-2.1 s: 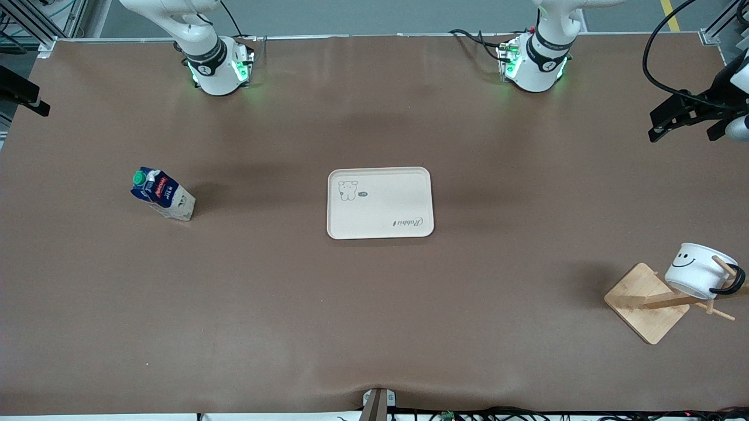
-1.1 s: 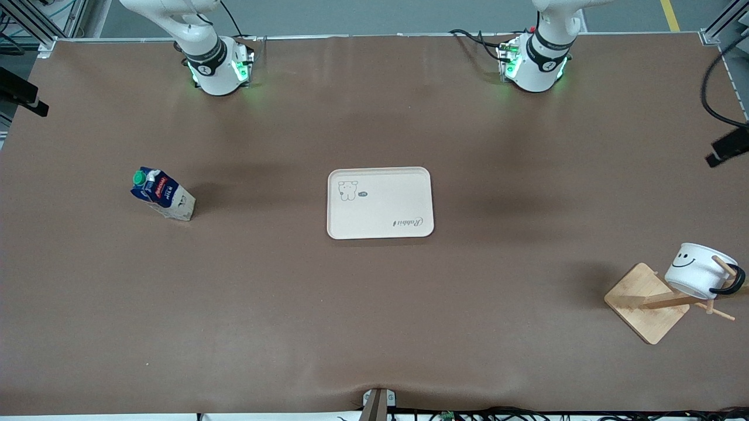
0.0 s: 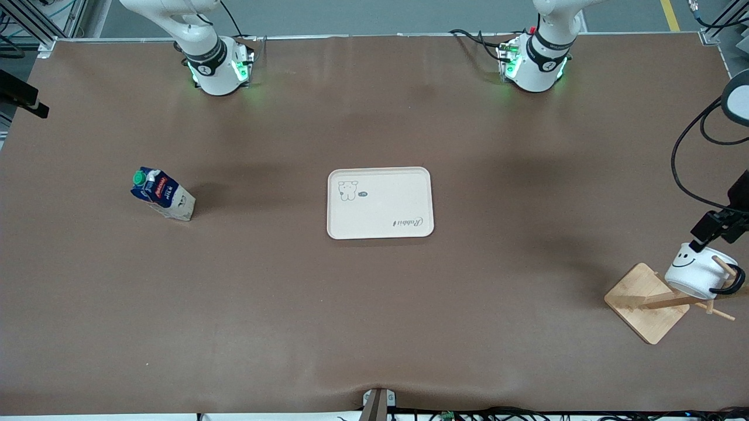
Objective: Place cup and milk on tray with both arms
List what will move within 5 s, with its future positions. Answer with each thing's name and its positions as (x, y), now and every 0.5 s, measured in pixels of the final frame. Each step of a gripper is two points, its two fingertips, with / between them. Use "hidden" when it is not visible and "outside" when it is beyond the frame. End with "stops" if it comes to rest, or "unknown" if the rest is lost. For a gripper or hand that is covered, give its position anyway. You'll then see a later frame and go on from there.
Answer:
white smiley mug: (702, 270) (704, 270) (708, 269) (686, 250) (631, 226) (551, 209) (470, 196) (431, 188) (419, 187) stops
robot's left gripper: (697, 249)/(729, 240) (689, 263)/(707, 258) (690, 264)/(693, 264) (672, 242)/(675, 242) (623, 213)/(626, 213) (535, 201)/(538, 200) (455, 185)/(457, 184) (414, 184)/(416, 184) (403, 186)/(405, 185) (398, 189)/(405, 186) (404, 212)/(431, 199)
robot's right gripper: outside/(46, 114) outside/(45, 114) outside/(45, 114) outside/(44, 114) outside/(44, 114) outside/(47, 117) (9, 127)/(57, 128) (43, 147)/(86, 149) (33, 160)/(77, 160) (62, 167)/(101, 168) (88, 178)/(123, 180)

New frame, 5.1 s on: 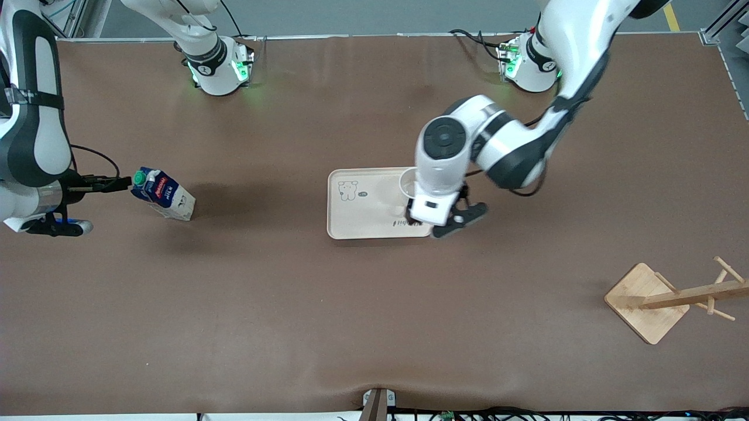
blue and white milk carton: (164, 194) (164, 194) (164, 194) (164, 194) (167, 193) (193, 188) (262, 180) (323, 177) (345, 185) (352, 190) (357, 191)
robot's left gripper: (421, 220)/(452, 204) (515, 242)/(553, 226) (585, 233)/(628, 219) (622, 214)/(668, 203) (659, 180)/(709, 174) (664, 143)/(714, 140) (650, 145)/(697, 135) (652, 139)/(700, 130) (643, 137)/(691, 128) stops
robot's right gripper: (94, 178)/(128, 180) (107, 176)/(140, 180) (119, 175)/(150, 178) (130, 179)/(160, 182) (143, 177)/(161, 179) (158, 170)/(177, 172) (254, 150)/(274, 155) (317, 155)/(336, 158) (335, 170)/(354, 170) (339, 177)/(357, 176) (338, 179)/(367, 176)

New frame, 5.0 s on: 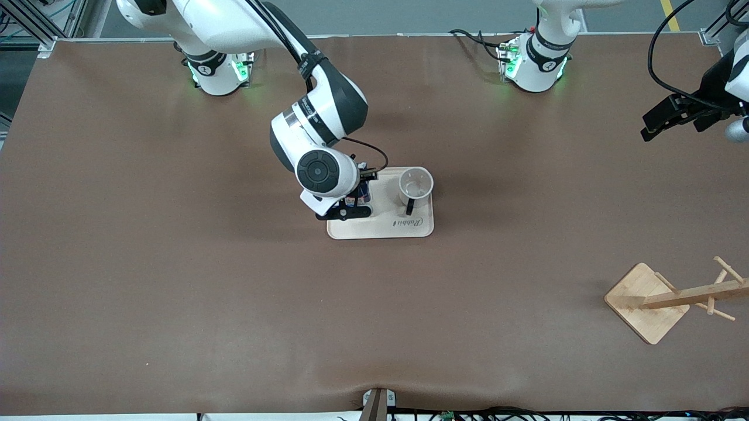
robot's right gripper: (339, 179)/(367, 176) (336, 179)/(370, 176) (337, 179)/(371, 177) (329, 174)/(364, 173) (294, 183)/(331, 184) (208, 187)/(249, 194) (107, 152)/(150, 168) (26, 129)/(70, 141) (28, 129)/(75, 138) (24, 125)/(72, 127) (26, 124)/(75, 125)

